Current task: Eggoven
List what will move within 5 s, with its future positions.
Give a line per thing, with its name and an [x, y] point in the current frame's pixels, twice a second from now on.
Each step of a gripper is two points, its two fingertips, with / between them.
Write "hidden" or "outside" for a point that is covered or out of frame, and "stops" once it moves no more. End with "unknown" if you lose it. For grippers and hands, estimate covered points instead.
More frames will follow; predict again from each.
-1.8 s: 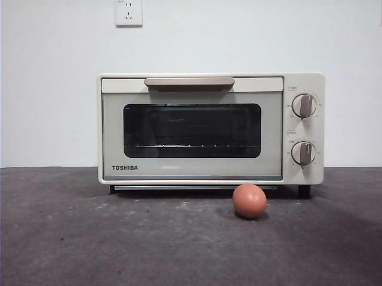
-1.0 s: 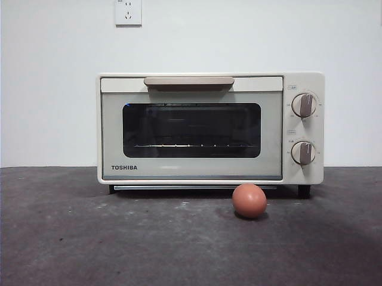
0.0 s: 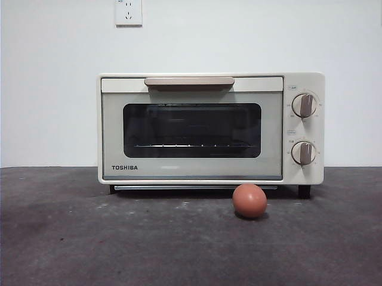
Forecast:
brown egg: [249, 201] [249, 201] [249, 201] [249, 201] [249, 201] [251, 201] [256, 196] [264, 108] [306, 17] [320, 7] [330, 0]
left gripper: outside outside outside outside outside outside [2, 41]/[5, 36] [60, 36]/[63, 31] [136, 44]/[139, 39] [161, 64]/[164, 61] [178, 78]/[182, 75]
right gripper: outside [377, 13]/[381, 48] [320, 45]/[352, 76] [260, 128]/[298, 143] [239, 179]/[278, 186] [231, 203]/[268, 204] [235, 201]/[270, 198] [241, 109]/[280, 106] [279, 17]/[326, 25] outside outside

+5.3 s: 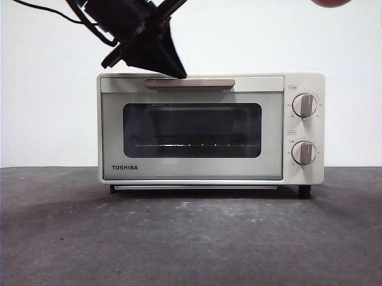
brown egg: [331, 0] [330, 0] [322, 12] [283, 60] [248, 115] [240, 134] [241, 139] [241, 140] [241, 140] [241, 139] [240, 134]
oven door with glass window: [192, 128] [192, 136] [189, 191] [189, 196] [189, 196] [189, 196] [189, 196] [189, 196] [189, 196] [189, 192] [191, 167]
left gripper: [182, 79]/[186, 76] [201, 108]/[206, 104] [188, 63]/[192, 58] [118, 66]/[122, 62] [62, 97]/[67, 92] [59, 100]/[64, 95] [59, 100]/[64, 95] [59, 104]/[65, 98] [63, 170]/[68, 165] [80, 205]/[85, 200] [93, 177]/[97, 172]
right gripper: outside outside [296, 12]/[344, 16] [261, 60]/[301, 65] [229, 116]/[263, 117] [223, 136]/[254, 137] [224, 141]/[255, 143] [224, 111]/[256, 117] [242, 14]/[279, 29] outside outside

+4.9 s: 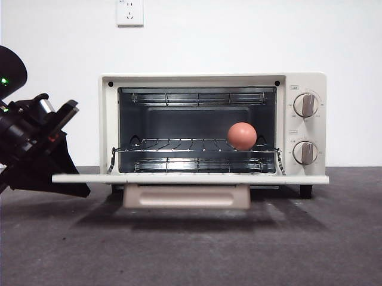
brown egg: [242, 136] [235, 129] [235, 133] stops
oven door with glass window: [190, 183] [192, 127] stops
left gripper: [85, 197]/[90, 191] [113, 130]/[116, 125] [104, 105]/[106, 100] [79, 58]/[82, 53] [60, 45]/[64, 39] [60, 45]/[64, 39] [46, 37]/[50, 31] outside outside outside outside
right gripper: outside outside outside outside [310, 25]/[315, 32] [313, 30]/[318, 38] stops

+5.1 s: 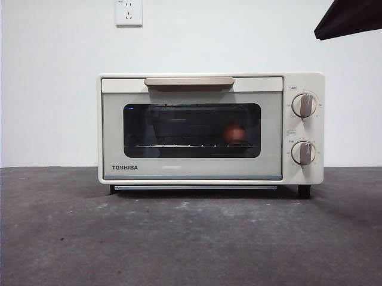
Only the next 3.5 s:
right gripper: [315, 32]/[319, 39] [315, 32]/[319, 39] [362, 26]/[366, 32] outside outside outside outside outside

